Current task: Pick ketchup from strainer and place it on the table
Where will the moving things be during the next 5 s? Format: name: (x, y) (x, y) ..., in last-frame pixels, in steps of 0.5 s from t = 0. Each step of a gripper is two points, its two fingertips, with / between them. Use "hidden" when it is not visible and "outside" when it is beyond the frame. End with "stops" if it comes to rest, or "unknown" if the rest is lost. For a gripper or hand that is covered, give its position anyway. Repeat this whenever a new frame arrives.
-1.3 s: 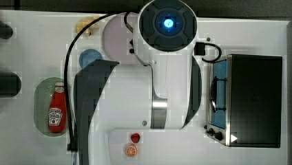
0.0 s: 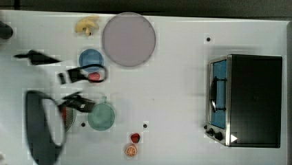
red ketchup bottle: (57, 108) (57, 108) (57, 108) (57, 108) (58, 107) (59, 106) (60, 107) (66, 98) (76, 83) (96, 69) hidden
gripper: (86, 104)/(58, 92) (48, 119)/(21, 116) (50, 118)/(26, 119) (62, 126)/(40, 126) (67, 123)/(47, 123) (64, 118)/(49, 118) (63, 119)/(48, 118) (52, 125)/(36, 121) (53, 109)/(35, 106) (94, 83)/(76, 77) (149, 75)/(133, 67)

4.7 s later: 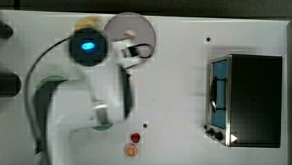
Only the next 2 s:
gripper: (119, 77)/(103, 69) (165, 78)/(149, 68) (167, 98)/(153, 89) (163, 98)/(150, 91) (166, 103)/(148, 93)

